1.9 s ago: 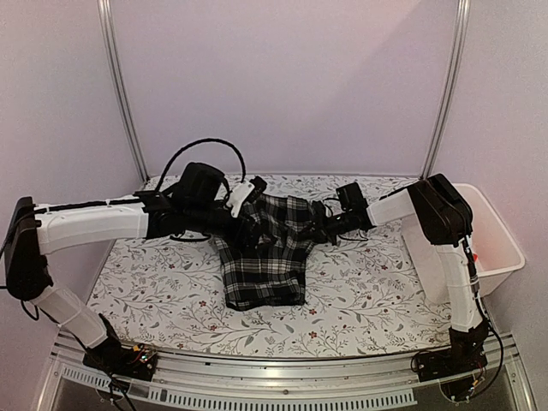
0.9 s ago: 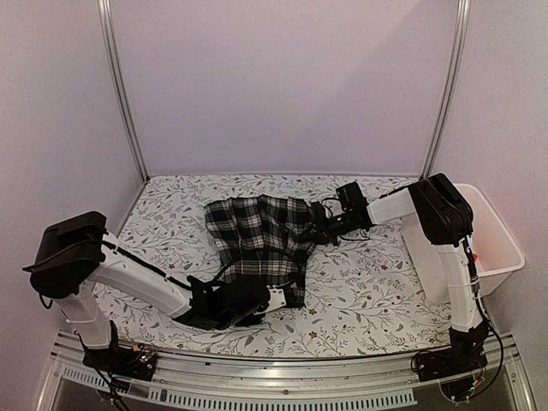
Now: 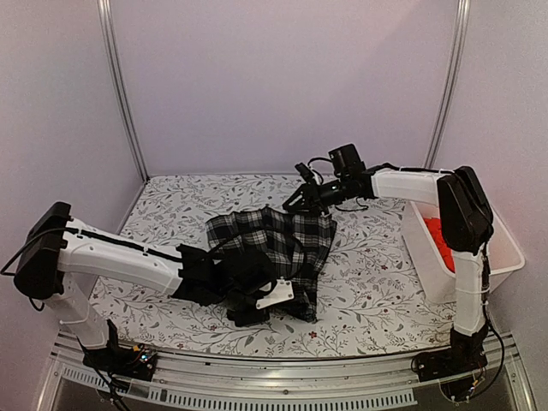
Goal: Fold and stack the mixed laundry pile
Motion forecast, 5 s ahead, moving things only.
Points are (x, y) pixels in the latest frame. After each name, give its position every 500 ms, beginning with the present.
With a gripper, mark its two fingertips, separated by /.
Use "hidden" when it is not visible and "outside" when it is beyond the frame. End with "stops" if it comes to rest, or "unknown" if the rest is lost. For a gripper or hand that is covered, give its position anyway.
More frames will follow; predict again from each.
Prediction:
black and white plaid garment: (271, 259) (271, 264) (271, 270) (273, 264) (276, 286) (276, 291) (276, 289) (276, 289) (275, 290) (274, 290) (271, 273)
robot's left gripper: (268, 307)/(268, 308) (271, 269)/(271, 269) (266, 266)/(266, 267) (269, 273)/(269, 273) (271, 253)/(271, 254) (274, 264)/(274, 266) (273, 249)/(274, 256) (230, 190)/(251, 200) (255, 263)/(268, 256) (251, 288)/(268, 276) (236, 231)/(263, 230)
robot's right gripper: (284, 209)/(288, 213) (269, 287)/(271, 288) (272, 291)/(276, 295) (267, 240)/(272, 244) (269, 303)/(273, 304) (274, 253)/(280, 256) (299, 233)/(307, 241) (314, 214)/(322, 219) (284, 263)/(292, 267) (299, 286)/(307, 292) (302, 236)/(308, 244)

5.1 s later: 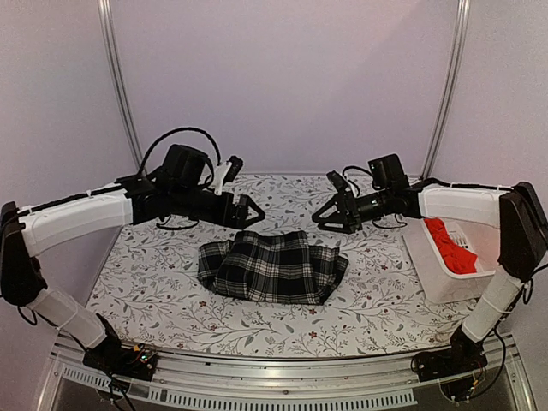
black and white plaid garment: (271, 269) (271, 269) (242, 260) (180, 224) (178, 223) (179, 220) (177, 211) (181, 197) (182, 190) stops
robot's left gripper: (238, 213)/(264, 217) (266, 251)/(299, 254) (234, 263)/(267, 259) (175, 227)/(202, 225) (167, 205)/(198, 198) (159, 270)/(191, 265) (158, 242)/(186, 238) (163, 220)/(189, 221) (150, 216)/(175, 219) (153, 208)/(178, 210) (162, 131)/(188, 125)
robot's right gripper: (313, 220)/(318, 228) (324, 229)/(332, 235) (332, 228)/(339, 234) (339, 226)/(346, 233) (341, 212)/(348, 218) (339, 211)/(346, 219) (341, 211)/(348, 219) (341, 211)/(349, 220) (342, 211)/(350, 220) (359, 180)/(369, 189) (422, 151)/(443, 166)

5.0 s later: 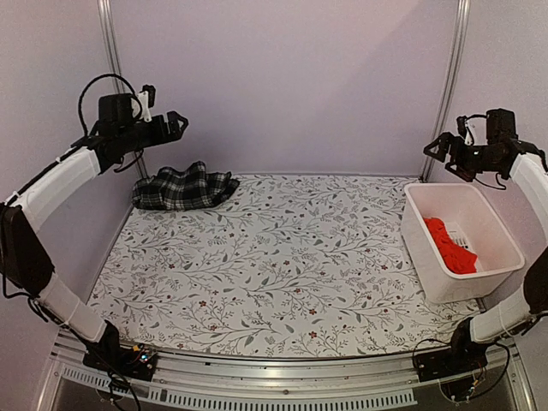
red t-shirt: (449, 251) (449, 251) (449, 246) (450, 234) (443, 142) (268, 135) (229, 247) (224, 280) stops
robot's left gripper: (162, 131)/(188, 125) (208, 161)/(230, 154) (171, 168)/(193, 152) (167, 168)/(190, 153) (169, 165)/(192, 150) (162, 164)/(186, 149) (185, 206)/(211, 197) (189, 268)/(213, 259) (186, 304)/(207, 293) (187, 332)/(210, 324) (231, 272)/(231, 272)
robot's right gripper: (422, 151)/(443, 166) (431, 216)/(453, 230) (429, 241)/(441, 248) (454, 192)/(454, 192) (431, 65)/(431, 65) (327, 53)/(327, 54) (333, 171)/(346, 178) (267, 248)/(278, 248) (291, 265)/(304, 265) (313, 275)/(326, 274) (299, 235)/(308, 234)

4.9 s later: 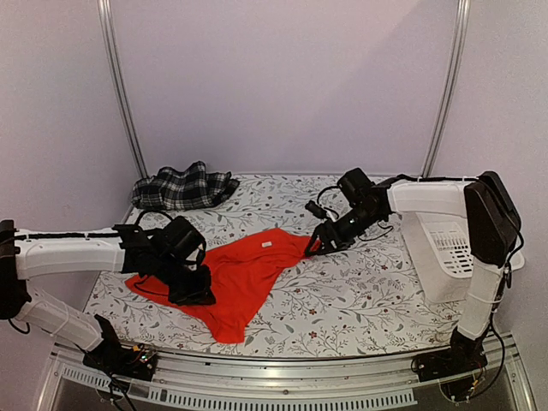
red t-shirt: (227, 277) (227, 277) (227, 278) (228, 279) (235, 281) (254, 285) (257, 285) (256, 283) (255, 277) (253, 274) (253, 270)
robot's left gripper: (213, 302)/(215, 302) (241, 243)/(248, 242) (192, 317)/(215, 308) (210, 316)/(224, 311) (246, 257)/(246, 257) (196, 313)/(218, 313) (211, 313)/(233, 313) (219, 293)/(219, 293) (248, 257)/(248, 257) (259, 244)/(259, 244) (256, 236)/(256, 236)
robot's right gripper: (306, 254)/(317, 253) (284, 214)/(291, 211) (280, 222)/(291, 219) (275, 242)/(289, 238) (302, 265)/(314, 259) (317, 273)/(329, 270) (318, 274)/(330, 271) (318, 273)/(331, 269) (286, 226)/(290, 212) (262, 258)/(258, 235) (249, 246)/(247, 236)

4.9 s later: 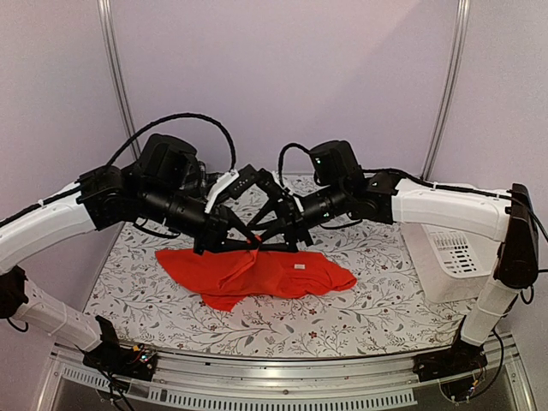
red t-shirt: (252, 273) (258, 259) (271, 246) (280, 250) (283, 250) (285, 249) (284, 228) (281, 172) (279, 130) (285, 182) (293, 242)
robot's left gripper: (258, 243)/(258, 243) (238, 200)/(244, 202) (148, 217)/(172, 197) (157, 249)/(178, 232) (175, 267)/(186, 257) (187, 261)/(192, 255) (186, 231)/(186, 231) (172, 99)/(172, 99) (126, 51)/(126, 51) (138, 51)/(138, 51) (184, 159)/(200, 147)
robot's right gripper: (251, 249)/(247, 230) (254, 222)/(254, 221) (317, 158)/(317, 158) (324, 163)/(324, 163) (335, 161)/(336, 161) (335, 162)/(335, 162) (343, 151)/(343, 151) (377, 56)/(378, 56) (401, 20)/(401, 20) outside (345, 113)/(368, 115)

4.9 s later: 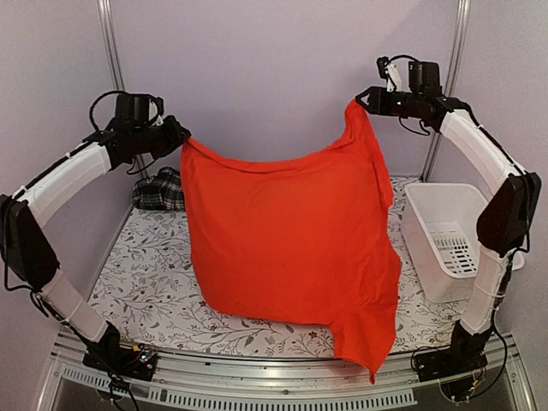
red t-shirt: (292, 239) (296, 251) (301, 264) (305, 276) (302, 273) (291, 271) stops
robot's left gripper: (185, 136)/(188, 133) (175, 163)/(197, 148) (208, 208)/(229, 199) (217, 236)/(233, 231) (205, 237)/(220, 231) (187, 239)/(200, 232) (181, 224)/(200, 213) (182, 273)/(201, 263) (167, 307)/(184, 288) (190, 276)/(204, 261) (211, 245)/(226, 233)
robot's right gripper: (357, 98)/(368, 99) (349, 135)/(373, 136) (336, 186)/(357, 188) (334, 214)/(354, 218) (328, 213)/(349, 216) (315, 214)/(335, 215) (313, 190)/(334, 193) (330, 226)/(349, 229) (331, 247)/(350, 250) (329, 249)/(347, 253) (333, 244)/(351, 248)

